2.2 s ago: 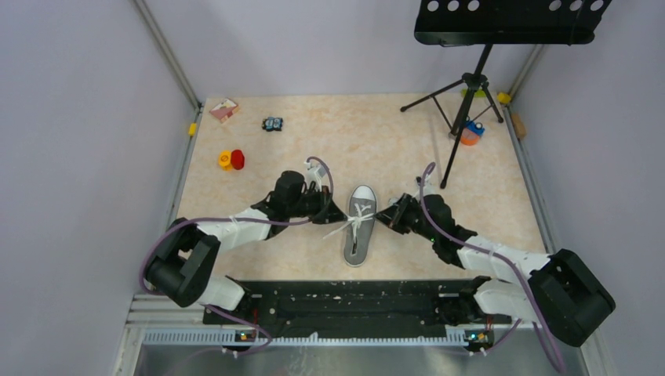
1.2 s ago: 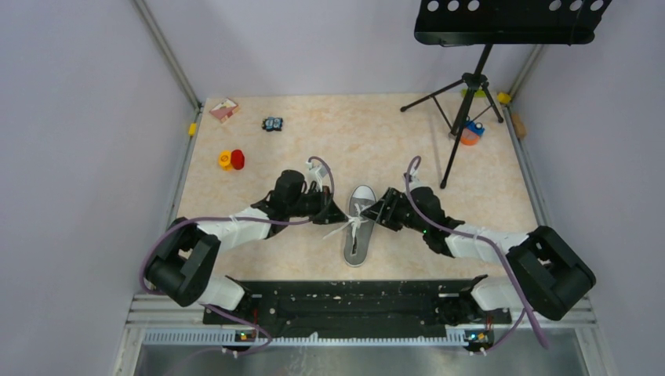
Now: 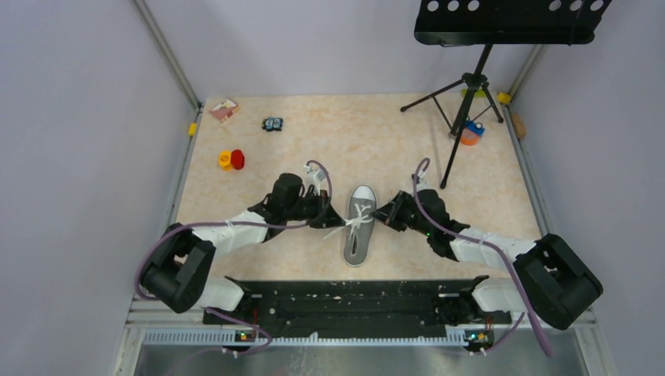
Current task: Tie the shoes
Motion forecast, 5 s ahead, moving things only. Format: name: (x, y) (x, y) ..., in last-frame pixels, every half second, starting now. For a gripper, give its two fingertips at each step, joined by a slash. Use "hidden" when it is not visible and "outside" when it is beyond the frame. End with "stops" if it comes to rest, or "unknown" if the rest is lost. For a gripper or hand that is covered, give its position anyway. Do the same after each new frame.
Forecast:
robot's right gripper: (371, 213)/(371, 213) (366, 215)/(373, 218) (358, 221)/(363, 224) (353, 228)/(359, 231) (350, 231)/(350, 231) (346, 238)/(346, 238) (349, 227)/(356, 232) (365, 214)/(375, 222) (359, 216)/(368, 224) (359, 217)/(364, 221) (363, 219)/(363, 219)

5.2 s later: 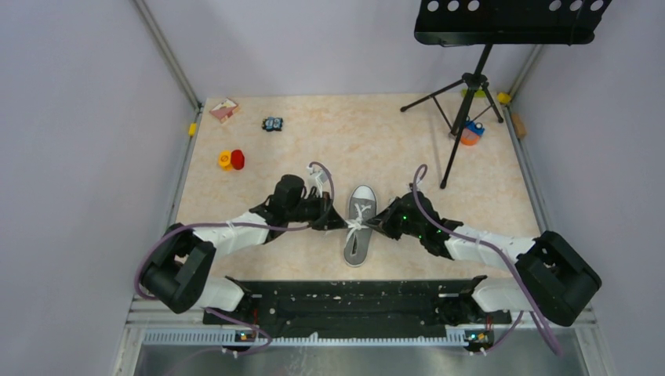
robot's left gripper: (347, 225)/(347, 225) (342, 228)/(342, 228) (338, 234)/(338, 234) (339, 235)/(339, 235) (340, 232)/(340, 232) (341, 226)/(341, 226) (342, 217)/(342, 217) (338, 223)/(338, 223) (344, 231)/(344, 231) (350, 231)/(350, 231) (353, 222)/(353, 222)
robot's right gripper: (367, 222)/(367, 222) (369, 222)/(369, 222) (369, 222)/(369, 222) (371, 221)/(371, 221) (371, 224)/(371, 224) (372, 223)/(372, 223) (375, 221)/(375, 221) (375, 220)/(375, 220) (370, 208)/(382, 218) (361, 218)/(368, 225) (356, 225)/(361, 230)

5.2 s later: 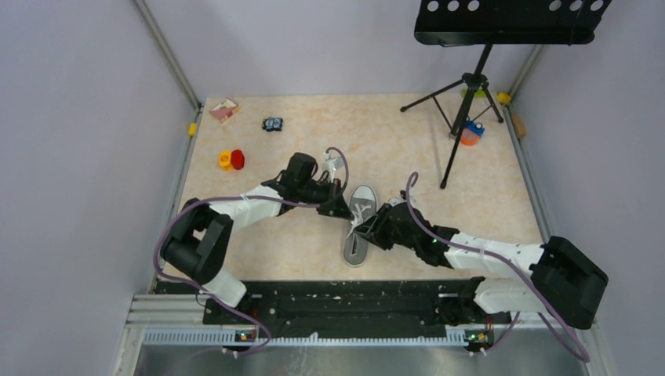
robot's right gripper: (355, 229)/(360, 234) (350, 230)/(355, 235) (351, 231)/(353, 233) (353, 231)/(353, 231) (349, 236)/(349, 236) (349, 235)/(349, 235) (340, 235)/(340, 235) (330, 240)/(330, 240) (328, 238)/(328, 238) (348, 216)/(356, 221) (364, 216)/(371, 221)

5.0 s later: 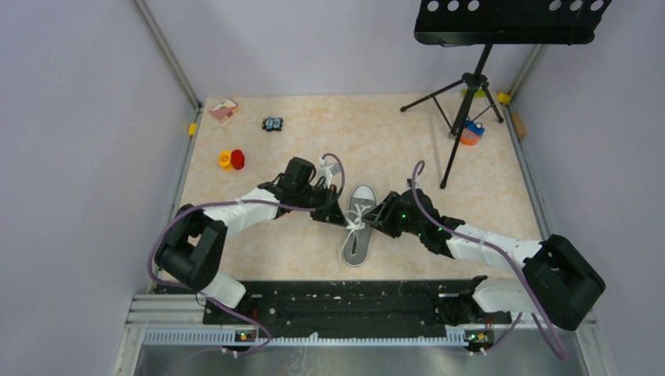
robot's left gripper: (347, 224)/(347, 224) (347, 223)/(347, 223) (347, 223)/(347, 223) (343, 228)/(343, 228) (341, 230)/(341, 230) (340, 228)/(340, 228) (343, 240)/(343, 240) (343, 231)/(343, 231) (346, 238)/(346, 238) (340, 228)/(349, 231) (340, 231)/(352, 241)
robot's right gripper: (364, 217)/(370, 222) (363, 224)/(368, 229) (362, 225)/(364, 227) (367, 222)/(367, 222) (375, 224)/(375, 224) (380, 220)/(380, 220) (384, 225)/(384, 225) (385, 218)/(385, 218) stops

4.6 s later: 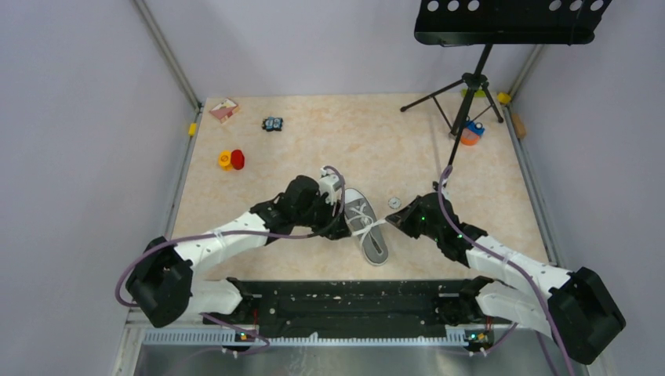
robot's left gripper: (340, 228)/(351, 234) (340, 227)/(353, 238) (347, 225)/(359, 236) (353, 226)/(363, 237) (361, 208)/(376, 219) (340, 222)/(351, 219) (353, 233)/(359, 230) (361, 233)/(365, 230) (364, 233)/(364, 233) (359, 232)/(359, 232) (355, 234)/(356, 234)

